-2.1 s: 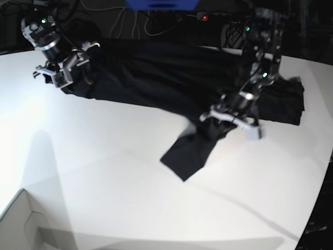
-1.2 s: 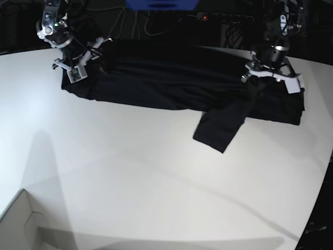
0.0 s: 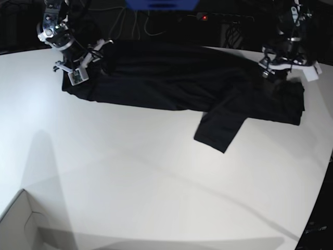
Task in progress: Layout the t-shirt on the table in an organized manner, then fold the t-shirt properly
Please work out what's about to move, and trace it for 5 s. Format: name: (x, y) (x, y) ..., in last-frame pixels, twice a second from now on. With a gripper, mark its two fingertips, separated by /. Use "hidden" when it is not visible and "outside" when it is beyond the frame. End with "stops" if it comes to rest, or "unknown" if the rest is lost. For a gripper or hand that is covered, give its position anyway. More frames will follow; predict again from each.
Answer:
robot's left gripper: (275, 88)/(267, 96) (210, 144)/(195, 143) (211, 139)/(196, 138) (209, 135)/(207, 135) (260, 142)/(259, 143) (298, 114)/(297, 115) (300, 109)/(292, 115) (324, 92)/(311, 106) (312, 101)/(293, 111) (316, 101)/(298, 111) (303, 104)/(285, 112)

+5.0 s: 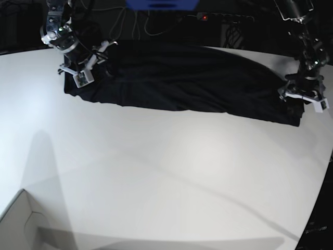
black t-shirt: (181, 81) (182, 82) (186, 81) (183, 82) (176, 81) (167, 79) stops
robot's left gripper: (303, 104)/(285, 112) (296, 105)/(289, 109) (303, 104)/(300, 106) (305, 124)/(302, 125) (234, 108)/(230, 106) (189, 96)/(185, 93) (182, 99)/(168, 88) (186, 107)/(168, 94) (190, 90)/(172, 80) (172, 86)/(156, 72) (258, 111)/(238, 107)
robot's right gripper: (113, 72)/(98, 79) (113, 73)/(98, 79) (112, 77)/(98, 84) (112, 83)/(96, 91) (103, 85)/(87, 92) (103, 85)/(87, 91) (103, 84)/(87, 91) (93, 88)/(76, 93) (93, 87)/(76, 92) (80, 86)/(63, 89) (77, 71)/(59, 72)

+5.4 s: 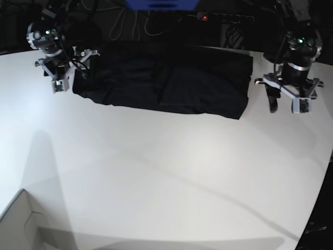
black t-shirt: (165, 79) (166, 79) (166, 79) (168, 79) (168, 79) (155, 91) (156, 98) (181, 101) (187, 102) (190, 101) (191, 101)
robot's left gripper: (290, 111)/(271, 110) (291, 107)/(272, 106) (298, 106)/(279, 106) (296, 100)/(278, 101) (278, 83)/(263, 83) (230, 91)/(225, 90) (219, 90)/(214, 89) (219, 90)/(215, 89) (219, 90)/(215, 89) (220, 87)/(216, 87) (241, 75)/(229, 73)
robot's right gripper: (88, 74)/(70, 76) (94, 73)/(76, 75) (104, 74)/(88, 75) (118, 78)/(102, 81) (112, 79)/(111, 79) (102, 100)/(100, 100) (108, 117)/(106, 118) (178, 120)/(176, 121) (215, 114)/(213, 116) (226, 104)/(220, 114) (200, 117)/(187, 133)

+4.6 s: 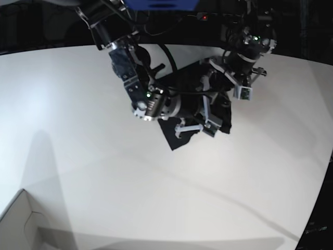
robot's left gripper: (222, 88)/(216, 87) (247, 70)/(235, 68) (305, 79)/(294, 82) (300, 85)/(291, 89) (263, 88)/(242, 93) (284, 79)/(262, 85) (286, 81)/(266, 87) (249, 79)/(226, 82) (236, 85)/(209, 90) (223, 91)/(200, 98) (205, 96)/(199, 97)
robot's right gripper: (227, 102)/(219, 115) (195, 112)/(182, 127) (219, 63)/(210, 80) (203, 66)/(193, 85) (166, 100)/(151, 114) (182, 120)/(181, 121) (162, 110)/(161, 110) (155, 128)/(154, 129) (150, 106)/(149, 107) (131, 101)/(130, 102) (123, 99)/(122, 100)

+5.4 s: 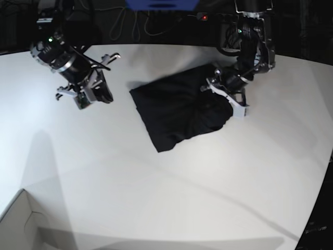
black t-shirt: (183, 106) (165, 109) (148, 113) (139, 114) (142, 114) (143, 114) (145, 113) (150, 113) stops
robot's left gripper: (202, 104)/(199, 104) (169, 123)/(166, 119) (145, 125)/(146, 120) (137, 137)/(143, 121) (140, 166)/(147, 134) (184, 179)/(177, 145) (307, 135)/(279, 123) (320, 99)/(292, 92) (310, 53)/(310, 53) (277, 7)/(277, 7) (235, 5)/(235, 5)
robot's right gripper: (111, 98)/(110, 99) (71, 92)/(70, 93) (54, 86)/(54, 86) (55, 86)/(55, 86) (56, 87)/(55, 87) (84, 102)/(83, 103) (119, 95)/(118, 96) (123, 84)/(123, 84) (53, 54)/(52, 55) (56, 11)/(56, 11) (116, 0)/(116, 0)

